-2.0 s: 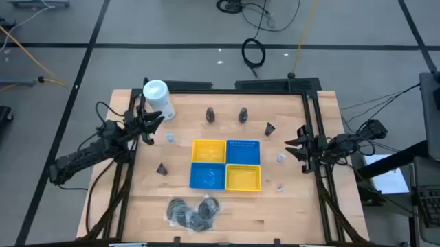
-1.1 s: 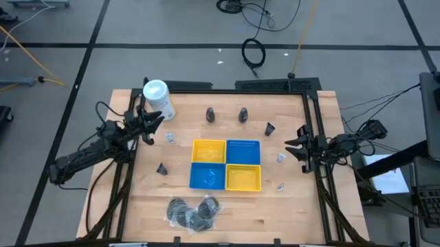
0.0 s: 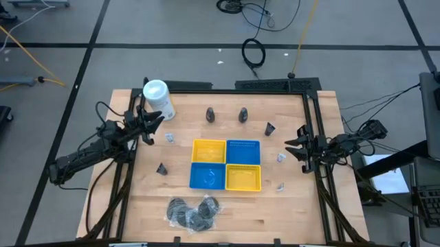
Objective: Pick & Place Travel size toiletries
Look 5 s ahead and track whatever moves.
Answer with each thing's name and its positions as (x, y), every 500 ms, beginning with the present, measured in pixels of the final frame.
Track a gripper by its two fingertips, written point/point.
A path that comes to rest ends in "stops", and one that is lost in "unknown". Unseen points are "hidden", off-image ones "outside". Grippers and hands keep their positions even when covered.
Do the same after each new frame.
robot's right gripper: (282, 151)/(281, 146) (282, 151)/(281, 146) (281, 152)/(280, 147) (275, 152)/(276, 148) (272, 156)/(273, 151) (271, 158)/(272, 150) (270, 158)/(271, 149) (274, 156)/(276, 148) (274, 158)/(276, 151) (274, 156)/(274, 156) (270, 156)/(270, 156)

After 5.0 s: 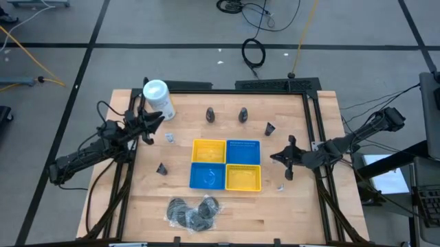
small white toothpaste tube: (276, 159) (265, 158) (254, 157) (247, 157) (241, 157) (236, 158) stops
robot's left gripper: (164, 113)/(165, 117) (169, 120)/(170, 125) (175, 125)/(176, 129) (182, 126)/(182, 131) (203, 140)/(202, 146) (225, 152)/(225, 158) (227, 156)/(227, 162) (237, 156)/(237, 166) (237, 155)/(238, 165) (237, 157)/(238, 161) (237, 159)/(237, 161)
robot's right gripper: (270, 156)/(270, 156) (267, 148)/(267, 148) (249, 153)/(249, 153) (234, 159)/(234, 159) (228, 157)/(228, 157) (230, 156)/(230, 156) stops

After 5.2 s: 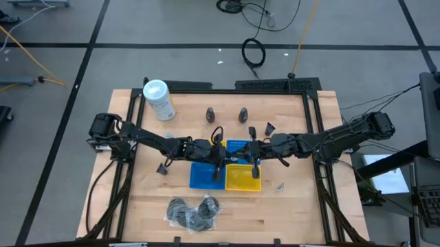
small white toothpaste tube: (234, 158) (223, 153) (212, 149) (208, 146) (209, 145) (210, 143) (210, 145) (212, 153) stops
robot's left gripper: (237, 159)/(237, 161) (230, 158)/(230, 160) (207, 153)/(207, 155) (201, 145)/(201, 147) (202, 147)/(203, 149) (204, 147)/(206, 150) (203, 145)/(205, 148) (198, 152)/(200, 158) (175, 158)/(179, 164) (163, 160)/(168, 165) (158, 163)/(164, 167)
robot's right gripper: (231, 156)/(231, 154) (232, 162)/(231, 153) (237, 172)/(235, 164) (240, 177)/(238, 169) stops

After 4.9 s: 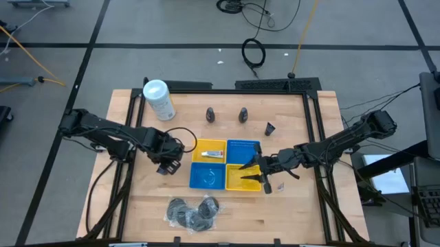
dark gray toiletry tube: (162, 169) (162, 169) hidden hidden hidden hidden hidden (184, 160) (196, 161) (210, 162) (221, 164)
robot's left gripper: (159, 161)/(164, 165) (156, 167)/(162, 171) (156, 167)/(162, 171) (156, 167)/(162, 171) (156, 167)/(162, 171) (158, 169)/(158, 169) (158, 168)/(158, 168) (171, 163)/(171, 163) (190, 157)/(190, 157) (211, 161)/(211, 161) (228, 163)/(228, 163)

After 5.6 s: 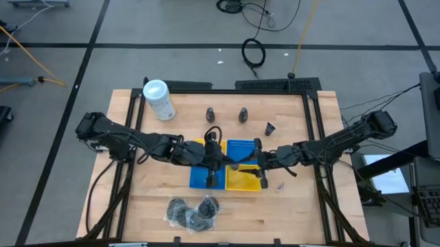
dark gray toiletry tube: (234, 165) (238, 165) (242, 165) (243, 165) (243, 165) (243, 165) (243, 165) (244, 159) (246, 149) (248, 140) (245, 148)
robot's left gripper: (235, 162)/(235, 162) (239, 162)/(239, 162) (243, 161)/(243, 161) (243, 161)/(243, 161) (243, 161)/(243, 161) (243, 161)/(243, 161) (242, 158)/(242, 164) (241, 147)/(243, 158) stops
robot's right gripper: (239, 170)/(238, 162) (238, 173)/(237, 161) (237, 172)/(236, 160) (237, 171)/(236, 160) (237, 170)/(236, 162) (237, 169)/(236, 163) (237, 169)/(236, 163) (238, 168)/(237, 162) (241, 153)/(242, 148) (249, 146)/(250, 142) (250, 146)/(251, 141)

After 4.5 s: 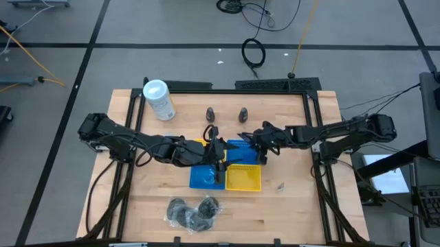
dark gray toiletry tube: (248, 140) (245, 148) (241, 156) stops
robot's right gripper: (249, 146)/(250, 142) (250, 146)/(251, 141) (250, 149)/(251, 142) (250, 139)/(252, 133) (261, 128)/(264, 124) (267, 124)/(271, 120) (269, 125)/(273, 121) (268, 127)/(272, 124) (268, 128)/(271, 125) stops

